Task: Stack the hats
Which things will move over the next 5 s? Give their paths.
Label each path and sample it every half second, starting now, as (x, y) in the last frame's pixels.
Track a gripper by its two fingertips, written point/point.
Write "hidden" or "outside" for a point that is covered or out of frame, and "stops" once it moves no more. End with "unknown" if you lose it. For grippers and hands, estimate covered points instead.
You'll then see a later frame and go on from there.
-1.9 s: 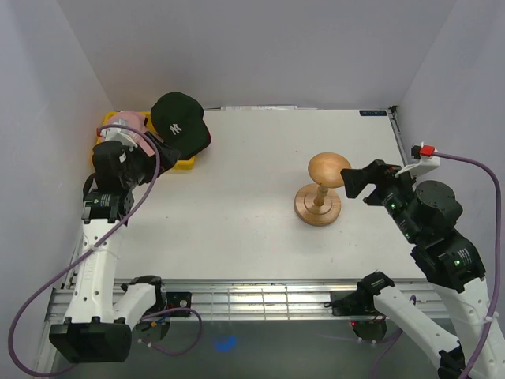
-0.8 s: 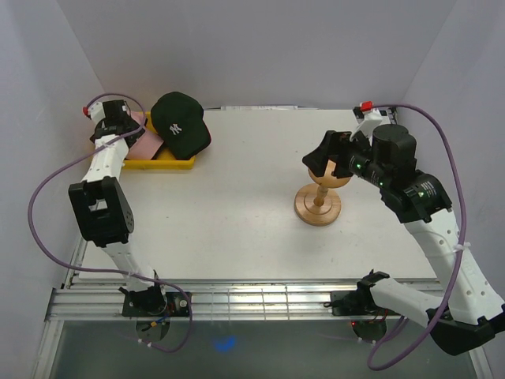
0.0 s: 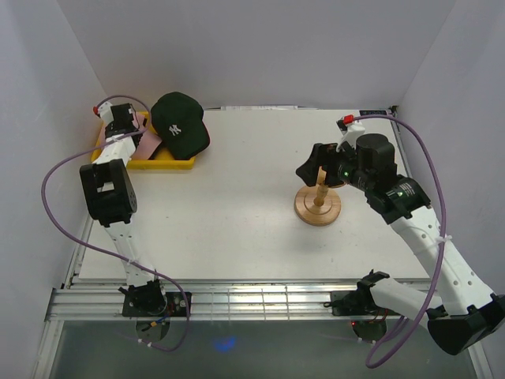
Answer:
pink cap: (129, 136) (128, 136) (129, 136) (129, 136) (128, 135) (119, 126) (122, 107) (129, 88) (194, 97) (279, 130) (317, 157)
robot's left gripper: (127, 141)/(131, 137) (124, 138)/(130, 133) (108, 134)/(121, 122) (111, 137)/(122, 127) (117, 127)/(117, 127) (110, 112)/(110, 112) (95, 89)/(95, 89) (112, 70)/(112, 70) (181, 74)/(181, 74) (271, 111)/(271, 111) (317, 139)/(317, 139)
robot's right gripper: (297, 170)/(321, 166) (297, 170)/(321, 165) (293, 174)/(317, 169) (292, 175)/(315, 170) (291, 175)/(315, 171) (287, 176)/(310, 172) (286, 173)/(308, 169) (289, 163)/(312, 160) (312, 145)/(339, 145) (345, 121)/(376, 124) (350, 120)/(374, 129)

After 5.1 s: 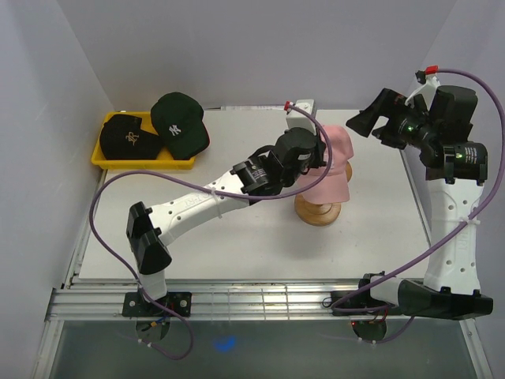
pink cap: (325, 163) (325, 172) (326, 181) (326, 190) stops
robot's left gripper: (323, 143)/(323, 143) (323, 184)/(323, 184) (319, 192)/(319, 192) (315, 194)/(320, 195) (254, 144)/(268, 142) (121, 125)/(137, 106) (111, 132)/(125, 114) (113, 139)/(125, 123) (119, 130)/(119, 130) (118, 129)/(118, 129) (114, 124)/(114, 124)
robot's right gripper: (349, 121)/(372, 130) (347, 131)/(370, 139) (345, 144)/(368, 153) (344, 148)/(367, 158) (341, 148)/(363, 157) (332, 149)/(352, 154) (325, 151)/(345, 155) (322, 153)/(342, 157) stops

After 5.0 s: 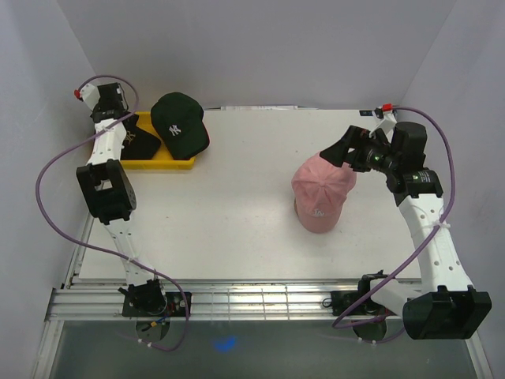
black cap with gold logo: (128, 137) (128, 138) (129, 138) (128, 139) (123, 136) (118, 122) (143, 108) (232, 124) (305, 169) (324, 183) (324, 184)
robot's left gripper: (113, 123)/(113, 123) (99, 115)/(109, 103) (114, 137)/(128, 123) (123, 136)/(123, 136) (115, 127)/(115, 127) (108, 116)/(108, 116) (112, 68)/(112, 68) (223, 108)/(223, 108) (314, 159)/(314, 159) (320, 172)/(320, 172) (319, 178)/(319, 178)
robot's right gripper: (321, 152)/(340, 156) (320, 153)/(339, 157) (318, 156)/(337, 159) (318, 155)/(337, 159) (318, 155)/(336, 159) (313, 155)/(331, 158) (315, 151)/(335, 155) (342, 113)/(367, 120) (350, 115)/(375, 124) (347, 125)/(372, 135) (344, 133)/(369, 143)

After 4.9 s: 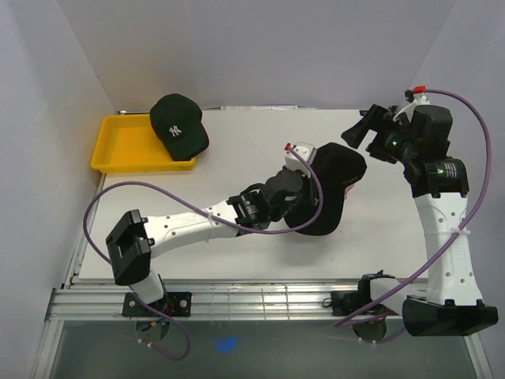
black cap with gold logo: (324, 188) (327, 176) (327, 179) (323, 187) (324, 189) (327, 187) (322, 188) stops
robot's left gripper: (319, 180)/(319, 180) (324, 158)/(324, 158) (325, 177)/(325, 177) (324, 188)/(324, 188) (326, 191)/(326, 191) (317, 196)/(331, 200) (297, 190)/(313, 193) (295, 179)/(313, 180) (291, 175)/(304, 172) (291, 180)/(303, 177) (290, 182)/(302, 179)
robot's right gripper: (344, 134)/(369, 144) (345, 132)/(369, 142) (345, 132)/(370, 142) (342, 142)/(366, 151) (338, 154)/(360, 163) (338, 156)/(360, 164) (337, 158)/(360, 166) (337, 158)/(361, 166) (336, 162)/(360, 169) (337, 158)/(361, 164) (340, 148)/(362, 155)

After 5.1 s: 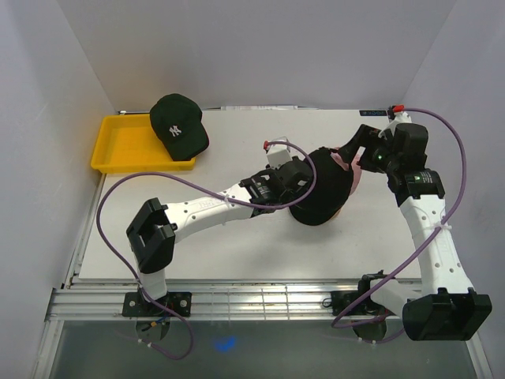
pink cap: (326, 186) (326, 186) (326, 186) (326, 186) (325, 185) (323, 184) (321, 184) (319, 184) stops
black cap with gold logo: (321, 186) (321, 186) (322, 185) (322, 185) (323, 183) (323, 182) (321, 183) (318, 184) (316, 184) (313, 185) (311, 186)
robot's left gripper: (290, 182)/(303, 179) (292, 181)/(304, 178) (293, 180)/(305, 177) (293, 180)/(305, 177) (293, 180)/(306, 178) (288, 183)/(300, 181) (273, 190)/(285, 186) (272, 197)/(283, 194) (272, 205)/(281, 202) (263, 204)/(276, 201) (256, 195)/(270, 191)
robot's right gripper: (340, 150)/(361, 156) (342, 154)/(361, 158) (343, 156)/(358, 159) (347, 151)/(357, 153) (348, 150)/(357, 152) (349, 152)/(356, 154) (349, 157)/(355, 159) (343, 168)/(349, 169) (340, 171)/(347, 173) (342, 169)/(356, 174) (346, 153)/(362, 159)

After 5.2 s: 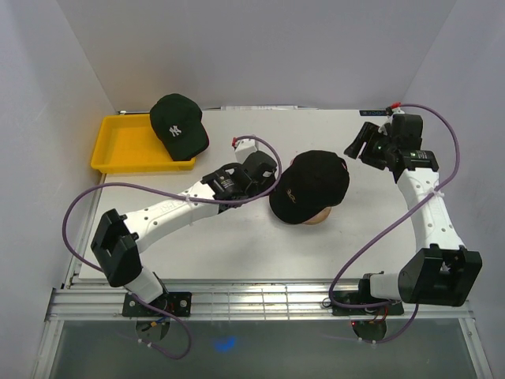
dark green NY cap: (179, 127) (179, 127) (179, 128) (170, 129) (161, 128) stops
red cap: hidden hidden (181, 131) (175, 131) (168, 132) stops
robot's left gripper: (260, 186)/(275, 183) (218, 147)/(235, 139) (157, 102)/(175, 89) (160, 117)/(166, 113) (143, 103)/(143, 103) (149, 105)/(151, 104) (148, 101)/(151, 99) (140, 102)/(151, 96) (143, 108)/(154, 102) (150, 108)/(151, 107) (147, 103)/(147, 103)
robot's right gripper: (346, 151)/(362, 158) (349, 132)/(367, 140) (337, 132)/(353, 137) (332, 136)/(347, 140) (331, 137)/(346, 142) (328, 137)/(342, 142) (325, 141)/(340, 145) stops

